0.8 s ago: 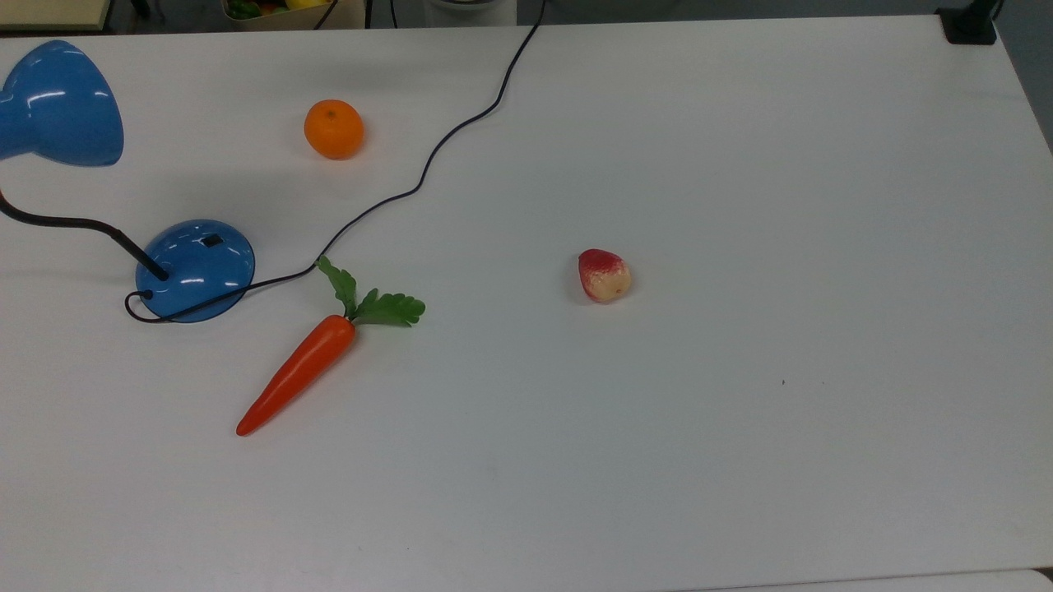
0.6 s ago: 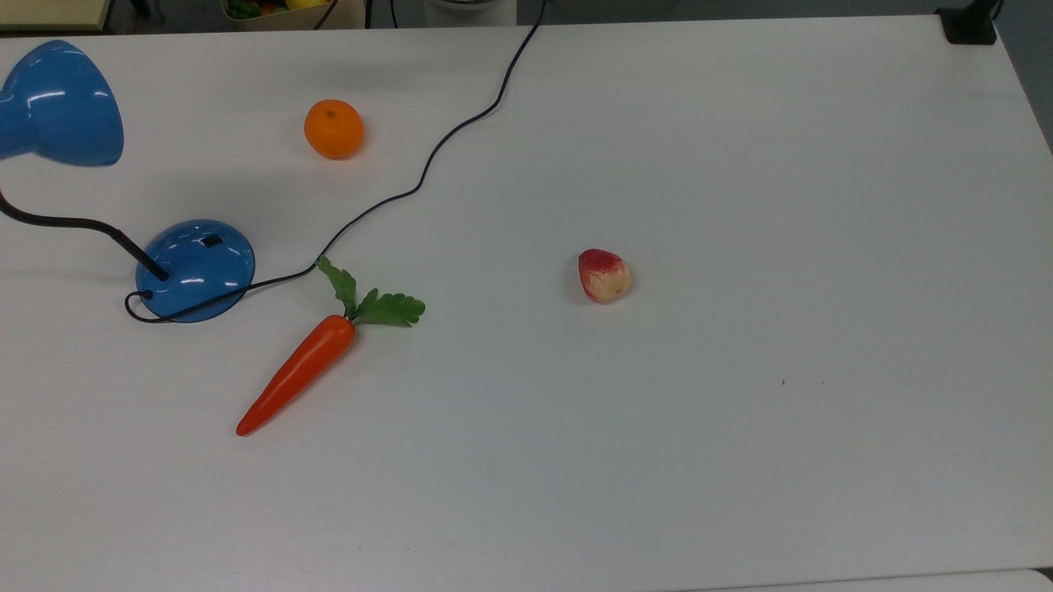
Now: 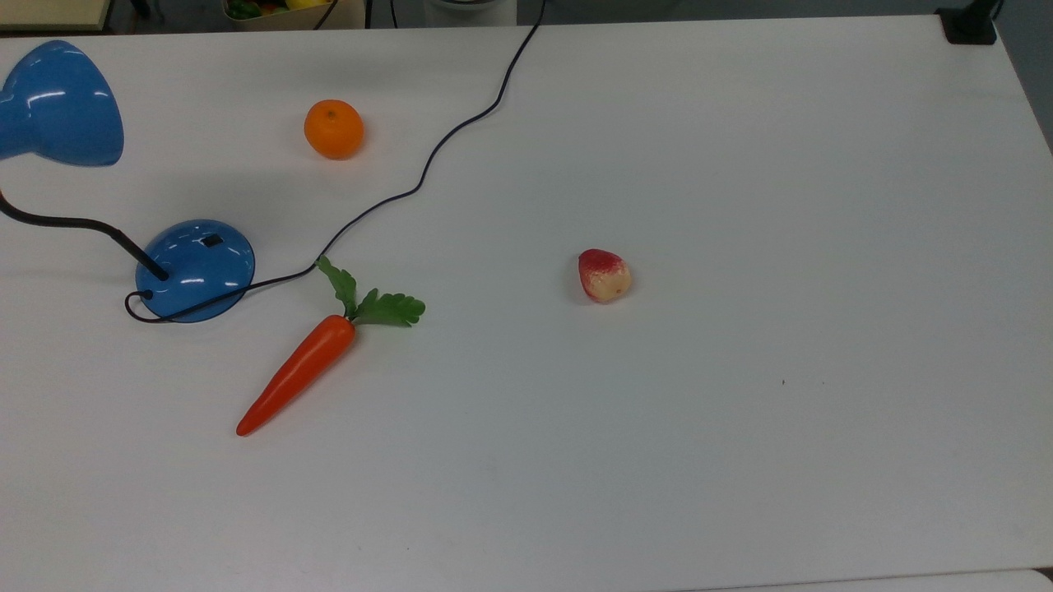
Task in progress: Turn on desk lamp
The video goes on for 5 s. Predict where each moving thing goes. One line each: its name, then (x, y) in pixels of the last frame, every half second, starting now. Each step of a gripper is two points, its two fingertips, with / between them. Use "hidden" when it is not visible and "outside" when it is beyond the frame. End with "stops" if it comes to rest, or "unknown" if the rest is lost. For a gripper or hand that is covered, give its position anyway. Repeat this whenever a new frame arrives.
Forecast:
gripper: outside outside (168, 24)/(195, 34) (239, 119)/(239, 119) (218, 191)/(218, 191) (220, 202)/(220, 202) (238, 228)/(239, 229) (224, 238)/(224, 238) (214, 246)/(215, 246) (208, 244)/(208, 244) (202, 244)/(202, 245)

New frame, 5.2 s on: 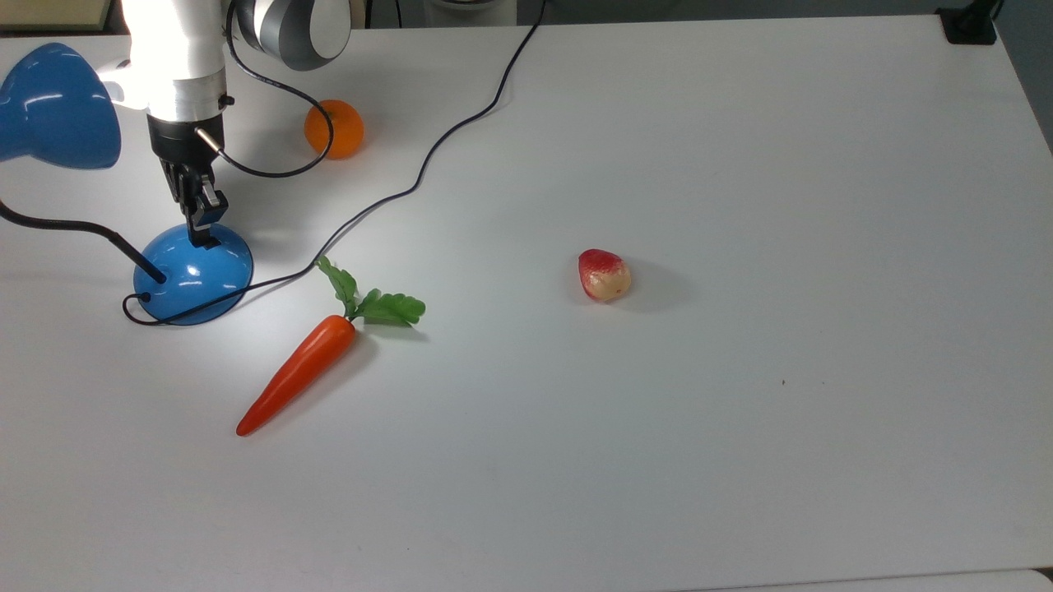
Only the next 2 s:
gripper: (200, 247)/(201, 248) (199, 252)/(199, 252) (232, 240)/(233, 240) (290, 163)/(290, 163) (322, 80)/(336, 83)

